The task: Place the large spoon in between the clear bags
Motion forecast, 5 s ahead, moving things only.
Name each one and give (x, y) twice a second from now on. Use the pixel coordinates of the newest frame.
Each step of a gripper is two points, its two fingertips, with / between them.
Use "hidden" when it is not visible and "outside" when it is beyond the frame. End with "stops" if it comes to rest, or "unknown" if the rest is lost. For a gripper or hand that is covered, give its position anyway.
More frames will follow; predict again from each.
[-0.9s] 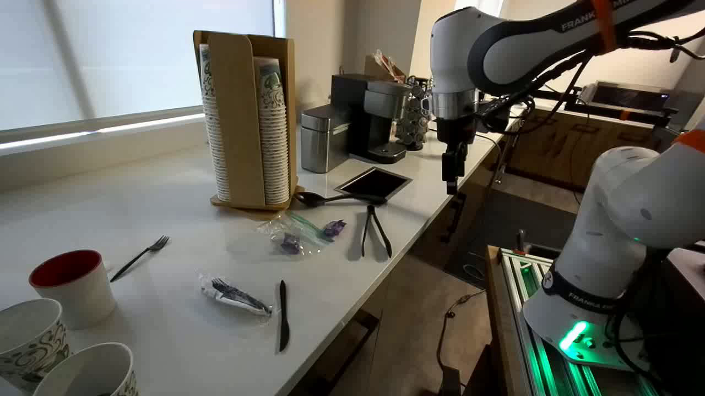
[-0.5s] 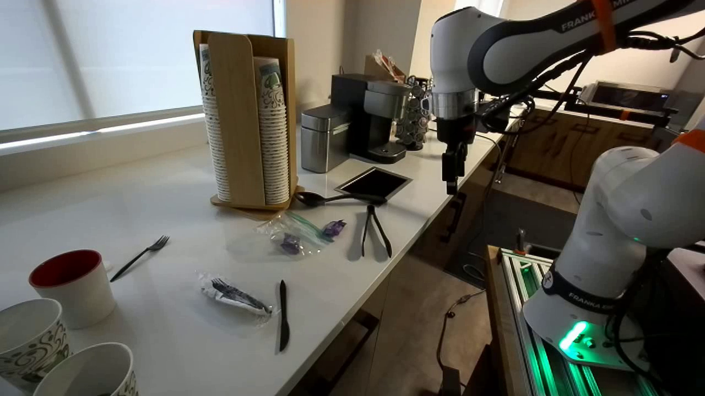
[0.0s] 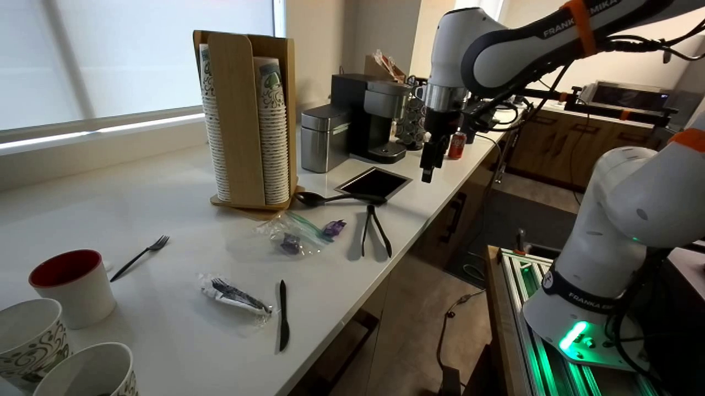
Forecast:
large black spoon: (339, 199) (339, 199) (339, 199) (339, 199) (339, 199) (339, 199) (339, 199) (339, 198) (338, 197) (335, 189) (324, 185)
gripper: (437, 167)/(427, 181) (405, 163)/(404, 176) (387, 172)/(392, 184) (379, 173)/(382, 186) (372, 176)/(378, 188) (366, 180)/(373, 193) (362, 187)/(369, 200) (360, 193)/(364, 200) (357, 195)/(359, 198) (359, 187)/(362, 191) (348, 180)/(351, 183)

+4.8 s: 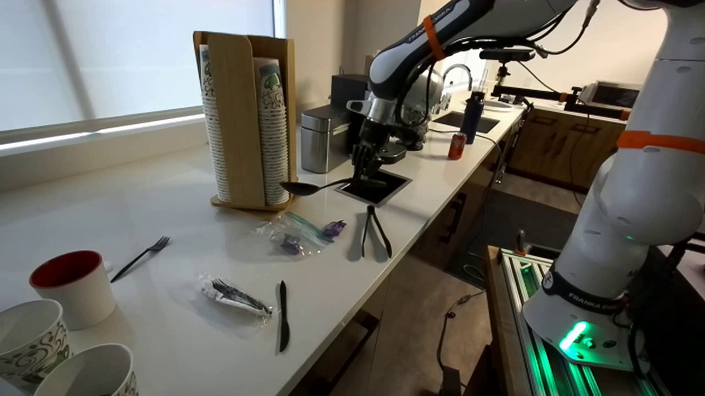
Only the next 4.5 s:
large black spoon: (333, 185) (312, 185) (292, 191) (280, 198) (277, 199) (270, 214) (261, 240) (260, 254) (262, 262) (263, 263)
gripper: (357, 183)/(360, 186) (335, 180)/(336, 183) (324, 202)/(320, 205) (303, 210)/(295, 212) (301, 203)/(293, 205) (298, 224)/(291, 228) (285, 248)/(281, 254) (289, 258)/(285, 265) (294, 261)/(289, 272) (296, 252)/(284, 277)

